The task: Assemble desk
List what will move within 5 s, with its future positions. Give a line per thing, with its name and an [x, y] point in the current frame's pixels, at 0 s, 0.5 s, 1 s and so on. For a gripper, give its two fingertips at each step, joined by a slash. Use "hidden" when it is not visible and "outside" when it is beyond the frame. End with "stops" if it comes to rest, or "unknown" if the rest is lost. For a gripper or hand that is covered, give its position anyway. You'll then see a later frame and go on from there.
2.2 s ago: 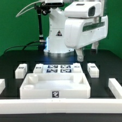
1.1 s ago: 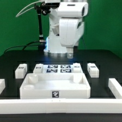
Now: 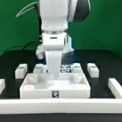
white square tabletop: [55, 86] [55, 86] [55, 86] [54, 87] [63, 88] [75, 90] [82, 91] stops
gripper: [56, 76]/[56, 68] [59, 83]/[59, 75] [59, 79]/[59, 78] [59, 79]/[59, 78] [60, 80]/[60, 79] [80, 85]/[80, 84] [82, 85]/[82, 84] [83, 88]/[81, 80] [83, 89]/[81, 79] [83, 80]/[83, 72] [87, 72]/[95, 66]

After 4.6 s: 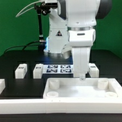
white table leg: [93, 70] [93, 70] [93, 70] [93, 70] [93, 70] [93, 70] [93, 70] [93, 70] [93, 70] [95, 64] [99, 57]
gripper: [83, 78]/[84, 70] [86, 72]/[96, 66] [86, 70]/[102, 66] [91, 70]/[108, 67] [90, 67]/[107, 65] [87, 68]/[104, 66] [88, 69]/[104, 67] [88, 71]/[103, 70] [92, 71]/[99, 70] [93, 69]/[100, 68] [96, 47]/[104, 46]

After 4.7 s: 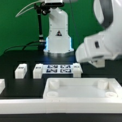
white table leg: [96, 60] [101, 56] [105, 51] [109, 46] [114, 48] [116, 53] [113, 57] [113, 61] [113, 71] [113, 75] [113, 76]
gripper: [96, 60]/[103, 59] [98, 50]/[106, 49] [103, 37]/[112, 35] [105, 37]/[115, 35] [111, 34]/[121, 32] [108, 37]/[119, 35] [107, 41]/[118, 40] [107, 45]/[117, 44] [106, 54]/[116, 53] [106, 58]/[117, 57] [106, 61]/[116, 59]

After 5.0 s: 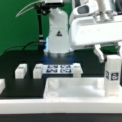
white table leg: [113, 76] [113, 76] [113, 76] [113, 76] [113, 76] [113, 76] [112, 76] [110, 76] [111, 76] [112, 77] [112, 77]
gripper: [106, 61]/[116, 59] [106, 61]/[116, 59] [100, 61]/outside [100, 60]/outside [103, 64]/outside [99, 67]/outside [105, 66]/[117, 64] [105, 65]/[116, 65] [109, 64]/[117, 65] [102, 65]/outside [101, 66]/outside

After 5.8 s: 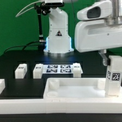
white table leg: [114, 77] [112, 77] [113, 76] [115, 77] [115, 77] [115, 77] [112, 77] stops
gripper: [110, 65]/[121, 63] [108, 64]/[120, 64] [113, 63]/[121, 65] [112, 62]/outside [106, 66]/outside [101, 68]/outside [106, 67]/[118, 65] [105, 66]/[117, 66] [107, 65]/[114, 67] [107, 64]/outside [104, 66]/outside

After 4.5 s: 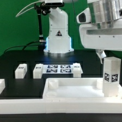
gripper: [107, 64]/outside [104, 66]/outside [98, 72]/[120, 66] [105, 70]/[115, 68] [106, 68]/[117, 69] [110, 68]/[116, 70] [112, 67]/[116, 71] [115, 68]/[117, 71] [114, 67]/[119, 74] [111, 66]/[121, 73] [104, 64]/outside

